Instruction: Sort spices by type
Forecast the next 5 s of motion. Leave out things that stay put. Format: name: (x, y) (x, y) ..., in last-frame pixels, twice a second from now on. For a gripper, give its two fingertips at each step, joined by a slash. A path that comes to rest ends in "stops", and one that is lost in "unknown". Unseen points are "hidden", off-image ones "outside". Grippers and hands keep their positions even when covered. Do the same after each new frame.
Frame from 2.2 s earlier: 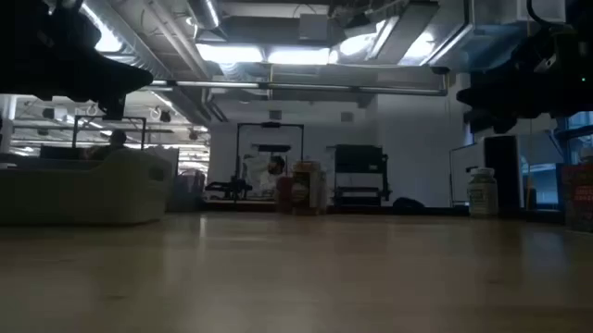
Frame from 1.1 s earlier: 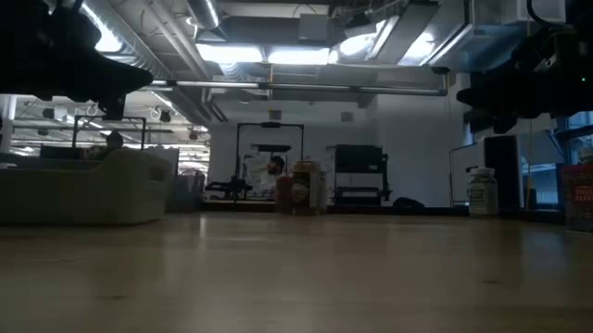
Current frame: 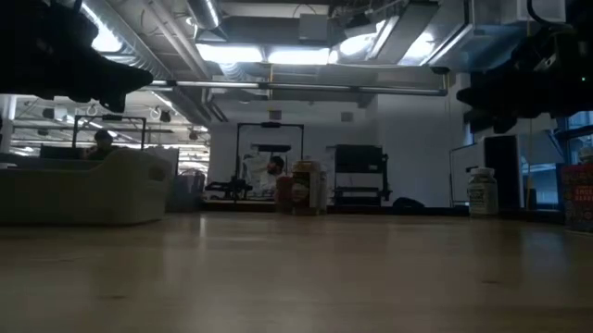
robot's left gripper: (151, 81)/(150, 80) (153, 57)/(152, 56) (162, 58)/(161, 58) (167, 69)/(167, 69) stops
robot's right gripper: (457, 100)/(456, 101) (452, 101)/(452, 101) (441, 79)/(441, 80) (377, 70)/(378, 70) (325, 93)/(327, 92) (307, 122)/(317, 117) (305, 124)/(316, 119) (293, 131)/(301, 128) (286, 139)/(294, 136) (297, 160)/(304, 156) (300, 177)/(306, 171)

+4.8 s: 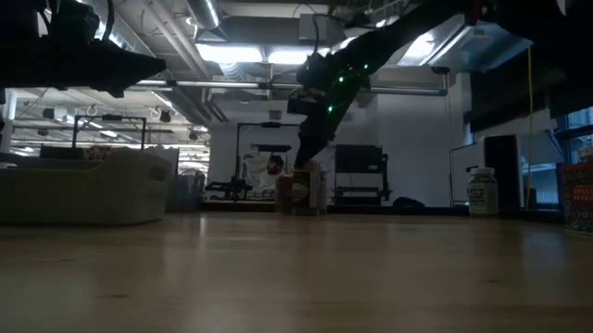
yellow and white spice tin: (306, 189) (306, 189) (301, 183) (285, 158) (253, 128) (223, 102) (209, 99) (198, 110) (196, 147) (197, 159) (202, 169)
robot's right gripper: (296, 170)/(303, 166) (301, 177)/(307, 173) (299, 175)/(305, 172) (282, 145)/(289, 144) (247, 109)/(257, 109) (222, 88)/(233, 90) (214, 67)/(227, 71) (201, 93)/(214, 98) (194, 127)/(207, 130) (196, 143)/(209, 145) (199, 147)/(212, 148)

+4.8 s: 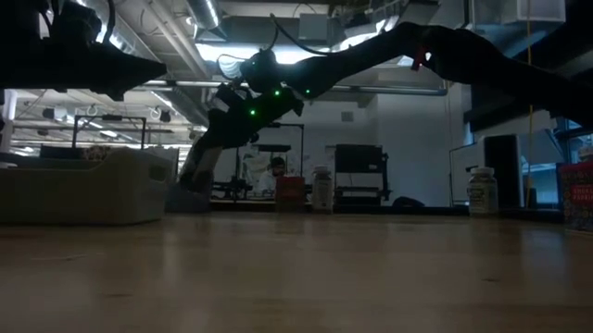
yellow and white spice tin: (200, 166) (204, 174) (206, 180) stops
robot's left gripper: (167, 72)/(167, 72) (167, 72)/(167, 71) (167, 72)/(167, 71) (167, 72)/(167, 71) (167, 70)/(167, 69) (168, 68)/(167, 66) (184, 70)/(187, 65) (232, 72)/(242, 70) (272, 109)/(281, 109) (286, 132)/(293, 136) (291, 155)/(297, 157)
robot's right gripper: (198, 146)/(211, 148) (199, 153)/(213, 154) (202, 159)/(216, 160) (201, 160)/(217, 161) (230, 107)/(241, 113) (294, 48)/(298, 64) (320, 58)/(324, 70) (339, 69)/(343, 76) (357, 111)/(364, 117) (355, 148)/(365, 155) (355, 149)/(365, 154)

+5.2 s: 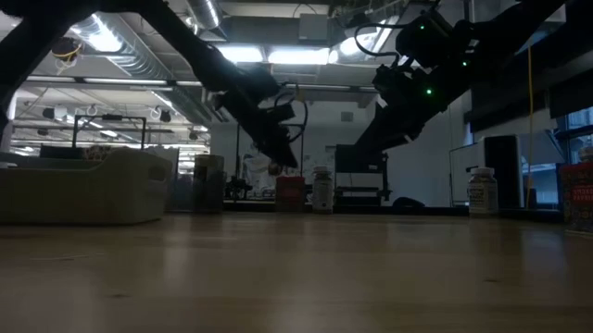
red spice tin: (290, 194) (290, 194) (290, 194) (293, 173) (288, 114) (254, 72) (204, 51) (141, 38) (97, 60) (72, 103) (63, 126)
robot's left gripper: (291, 165)/(297, 167) (291, 173)/(297, 175) (289, 191)/(294, 194) (290, 178)/(294, 182) (288, 104)/(292, 105) (262, 64)/(265, 58) (212, 52)/(216, 44) (142, 37)/(149, 32) (101, 59)/(112, 56) (70, 104)/(88, 101) (58, 130)/(79, 130)
robot's right gripper: (355, 150)/(364, 154) (355, 150)/(364, 154) (356, 151)/(365, 155) (356, 151)/(365, 154) (348, 140)/(358, 146) (344, 134)/(354, 140) stops

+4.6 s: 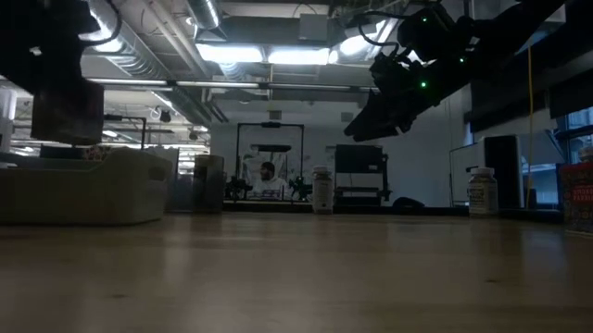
red spice tin: (68, 112) (62, 130) (57, 147) (57, 147) (54, 160) (51, 173) (49, 181) stops
robot's left gripper: (69, 109)/(87, 107) (59, 131)/(80, 132) (58, 136)/(77, 141) (58, 136)/(77, 141) (61, 143)/(80, 149) (54, 161)/(73, 170) (48, 156)/(68, 168) (81, 100)/(96, 101) (158, 49)/(167, 34) (239, 50)/(247, 36) (302, 97)/(312, 91)

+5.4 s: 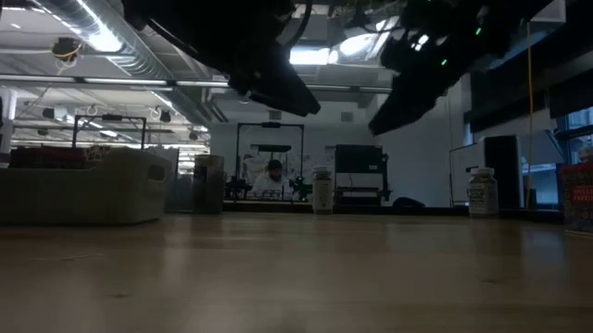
red smoked paprika tin: (591, 198) (591, 198) (591, 198) (591, 198) (584, 198) (548, 197) (539, 197) (539, 197) (535, 197) (480, 196) (425, 194)
robot's left gripper: (307, 112)/(317, 110) (311, 111)/(323, 109) (327, 147)/(338, 149) (319, 159)/(328, 164) stops
robot's right gripper: (372, 126)/(375, 133) (471, 107)/(466, 114) (524, 104)/(527, 119) (591, 136)/outside (588, 163)/outside (528, 151)/(539, 163) (531, 141)/(554, 142) (524, 168)/(551, 169) (520, 173)/(539, 176) (482, 162)/(482, 171) (426, 166)/(418, 174)

